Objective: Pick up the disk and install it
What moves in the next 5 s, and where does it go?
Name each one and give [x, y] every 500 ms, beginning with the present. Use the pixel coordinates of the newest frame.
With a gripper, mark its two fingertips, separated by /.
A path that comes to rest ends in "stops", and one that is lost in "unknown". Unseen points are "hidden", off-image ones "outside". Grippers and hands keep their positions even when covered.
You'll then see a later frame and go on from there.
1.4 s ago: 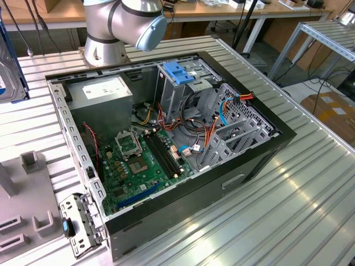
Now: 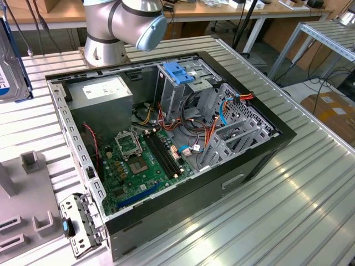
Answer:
hard disk in blue caddy: [3, 59] [4, 58] [5, 58] [5, 57] [6, 57] [6, 56] [7, 56] [8, 55] [9, 55] stops

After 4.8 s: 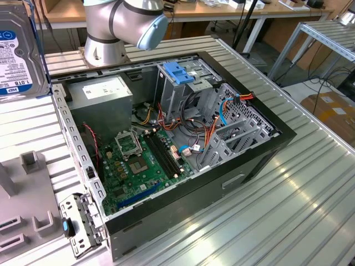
hard disk in blue caddy: [11, 54] [12, 54] [14, 54] [16, 53] [18, 53] [20, 52] [23, 52] [26, 51] [30, 51] [34, 50] [38, 50]
gripper: outside outside outside outside outside outside outside outside outside outside [3, 29]/[5, 39]

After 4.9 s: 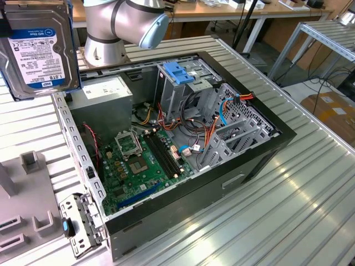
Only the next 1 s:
gripper: [1, 29]/[4, 39] [4, 32]/[7, 43] [7, 37]/[10, 48]

